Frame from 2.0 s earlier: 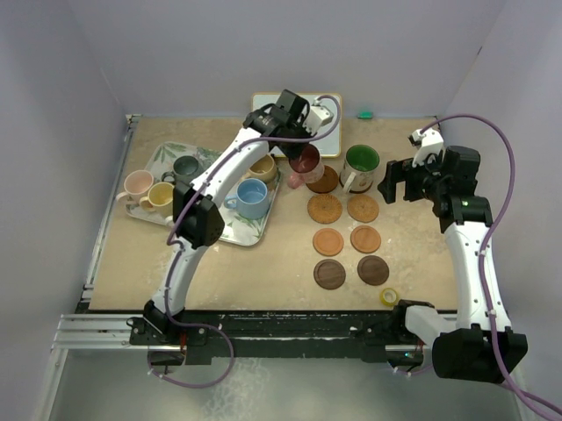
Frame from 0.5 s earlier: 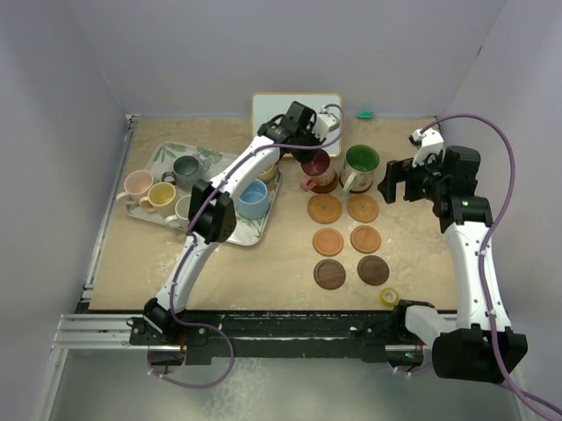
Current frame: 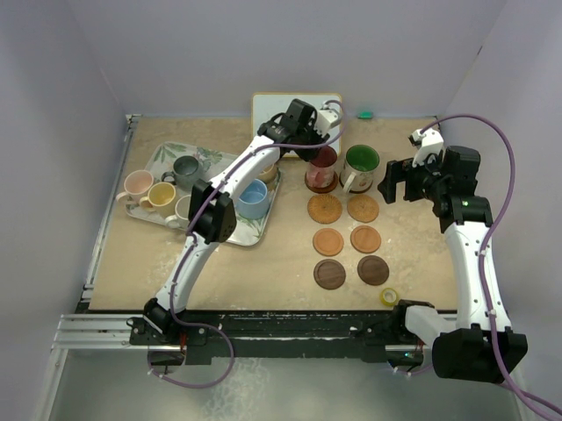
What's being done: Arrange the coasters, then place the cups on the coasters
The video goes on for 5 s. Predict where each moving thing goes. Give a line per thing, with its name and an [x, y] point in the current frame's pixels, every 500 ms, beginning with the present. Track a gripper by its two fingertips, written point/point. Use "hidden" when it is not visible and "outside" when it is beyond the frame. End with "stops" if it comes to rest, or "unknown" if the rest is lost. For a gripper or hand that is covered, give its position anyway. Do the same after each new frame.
robot's left gripper: [313, 152]/[317, 157] [315, 152]/[319, 156] [318, 152]/[321, 155] [316, 149]/[322, 156] [297, 128]/[310, 146] [234, 152]/[250, 172] [223, 164]/[240, 182] [239, 172]/[251, 186] [242, 180]/[249, 188] [234, 193]/[240, 200] [228, 197]/[236, 205]

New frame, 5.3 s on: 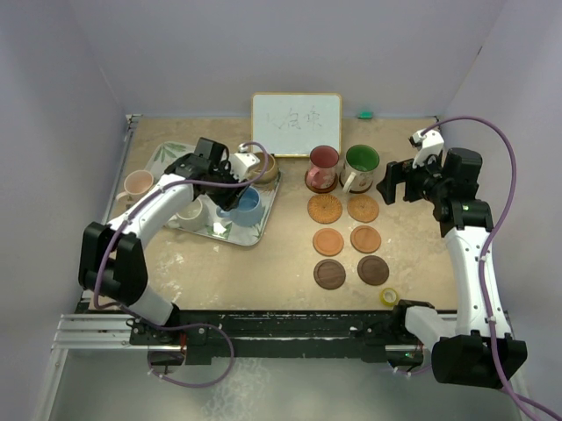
light blue mug: [243, 206] [243, 206] [243, 206] [243, 206] [243, 206] [243, 206] [243, 206] [245, 208] [251, 207] [276, 204] [321, 214]
robot's left gripper: [228, 196]/[237, 206] [220, 192]/[229, 204] [195, 180]/[209, 193] [162, 164]/[194, 180] [147, 164]/[183, 173] [144, 167]/[180, 176] [144, 168]/[180, 176] [143, 168]/[180, 176] [142, 169]/[179, 177] [144, 170]/[180, 179] [150, 171]/[185, 181]
robot's right gripper: [378, 185]/[409, 175] [367, 186]/[394, 174] [316, 193]/[336, 173] [268, 202]/[284, 179] [251, 194]/[269, 175] [253, 196]/[268, 183] [254, 197]/[262, 190] [254, 200]/[258, 197] [259, 197]/[261, 195] [284, 188]/[285, 186] [343, 201]/[345, 198]

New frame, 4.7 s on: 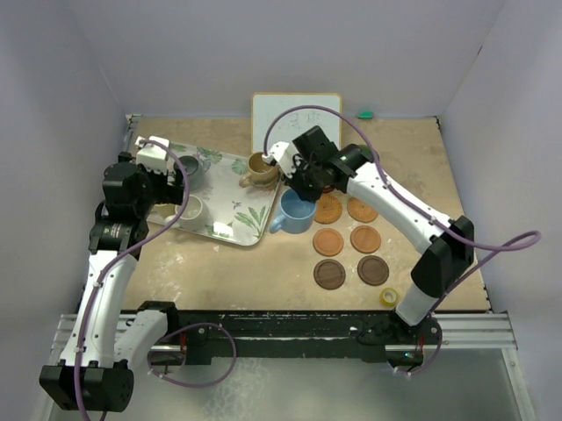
light blue mug: [295, 212] [340, 215] [361, 211] [368, 206] [367, 204] stops
robot's left gripper: [145, 171]/[181, 179] [153, 172]/[188, 183] [161, 174]/[194, 186] [166, 176]/[197, 189] [166, 176]/[198, 190] [167, 176]/[198, 190] [167, 177]/[198, 191] [167, 178]/[198, 191] [167, 178]/[198, 192] [158, 176]/[190, 188] [158, 167]/[190, 178]
robot's right gripper: [302, 196]/[303, 193] [354, 202]/[356, 200] [371, 195]/[373, 193] [375, 193]/[377, 191] [372, 192]/[373, 189] [370, 189]/[371, 186] [369, 190]/[370, 188] [369, 191]/[370, 188] [370, 190]/[373, 184] [376, 180]/[384, 168] [378, 187]/[391, 174]

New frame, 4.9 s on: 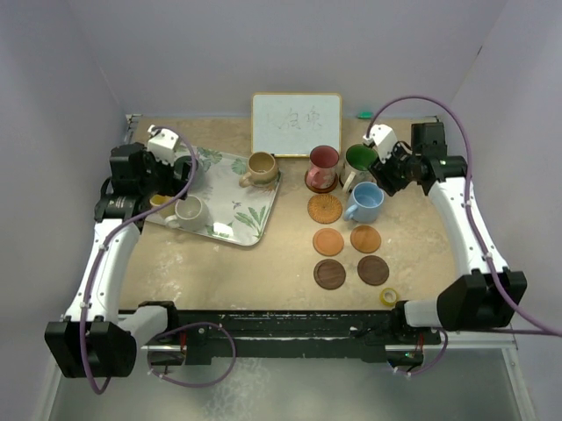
round tan mug: [261, 169] [261, 169] [261, 169] [261, 169] [261, 169] [261, 169] [261, 170] [261, 173] [260, 174] [266, 178] [292, 195]
robot's left gripper: [157, 168]/[189, 179] [161, 162]/[192, 175] [163, 160]/[194, 173] [203, 147]/[227, 165] [234, 136]/[251, 149] [248, 150]/[259, 159] [255, 158]/[261, 164] [256, 161]/[258, 163] [251, 168]/[252, 170] [255, 162]/[257, 164] [284, 186]/[286, 188]
robot's right gripper: [378, 184]/[391, 170] [370, 214]/[394, 194] [367, 209]/[393, 189] [367, 214]/[393, 193] [366, 216]/[391, 195] [366, 217]/[391, 195] [366, 217]/[391, 196] [366, 217]/[391, 196] [366, 217]/[391, 196] [366, 218]/[391, 197] [371, 214]/[398, 196]

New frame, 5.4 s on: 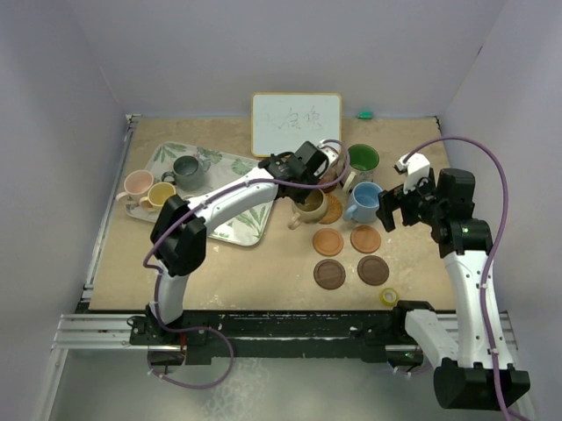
round tan mug: [309, 206] [319, 202] [326, 200] stops
robot's left gripper: [299, 193]/[301, 195] [313, 185]/[315, 187] [313, 185]/[316, 186] [313, 189]/[315, 190] [313, 188]/[315, 190] [313, 188]/[315, 190] [313, 188]/[315, 190] [313, 188]/[315, 190] [316, 183]/[320, 186] [318, 179]/[323, 183] [286, 157]/[295, 167]

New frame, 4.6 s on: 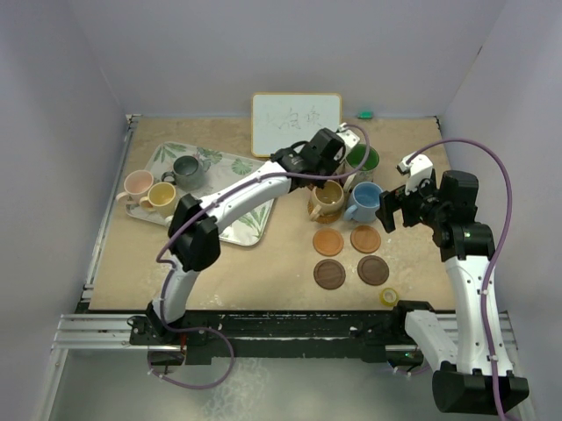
dark grey mug: [187, 173] hidden [187, 173] [187, 173] [187, 173] [187, 173] [193, 173] [206, 173] [211, 172] [223, 170] [256, 179]
robot's left gripper: [318, 172]/[323, 176] [259, 150]/[270, 160] [189, 153]/[207, 164] [156, 163]/[174, 172] [163, 152]/[180, 160] [175, 154]/[188, 162] [193, 160]/[197, 164] [203, 163]/[205, 165] [205, 167]/[207, 169] [214, 154]/[215, 156] [253, 163]/[255, 166]

